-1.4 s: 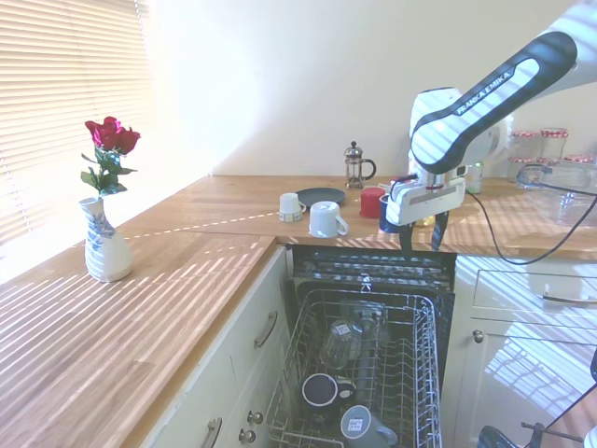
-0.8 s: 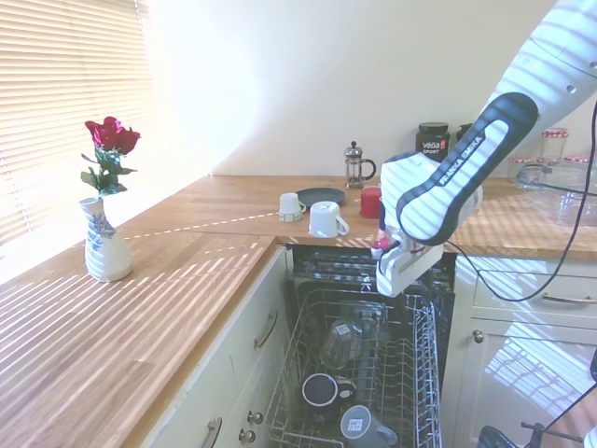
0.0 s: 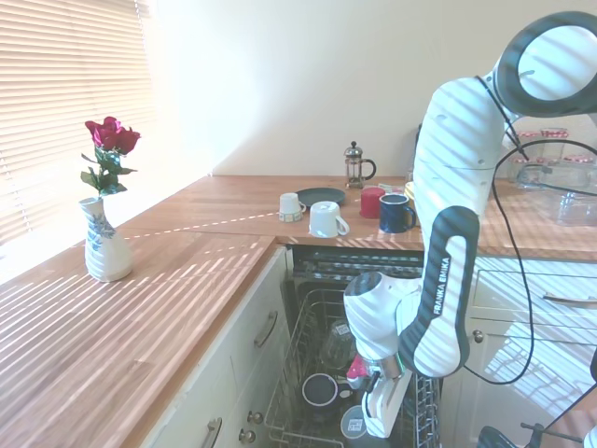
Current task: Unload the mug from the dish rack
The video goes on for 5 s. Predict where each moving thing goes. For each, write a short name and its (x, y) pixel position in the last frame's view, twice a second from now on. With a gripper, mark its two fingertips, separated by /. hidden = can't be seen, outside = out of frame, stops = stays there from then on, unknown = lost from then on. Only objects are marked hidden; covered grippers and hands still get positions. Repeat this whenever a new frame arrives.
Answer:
gray-blue mug: (366, 431) (366, 431) (366, 431) (364, 432) (362, 432) (359, 431) (355, 425) (343, 384) (304, 326) (261, 278) (221, 273)
gripper: (408, 417)/outside (396, 411)/(388, 446) (394, 407)/(389, 440) (386, 418)/outside (386, 422)/(384, 445) (385, 425)/(384, 436) (380, 426)/(380, 427) (365, 383)/(365, 384) (332, 330)/(332, 331) (287, 287)/(287, 287) (247, 282)/(246, 283)

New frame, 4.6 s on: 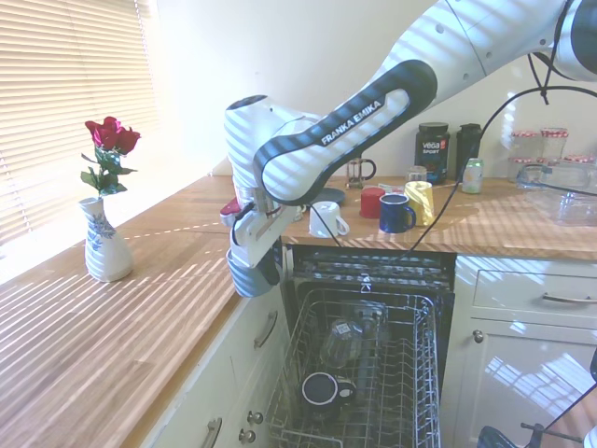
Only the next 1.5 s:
gray-blue mug: (252, 270) (213, 273) (198, 291) (194, 287)
gripper: (279, 279)/(279, 280) (240, 281)/(239, 281) (222, 296)/(221, 296) (215, 295)/(215, 295)

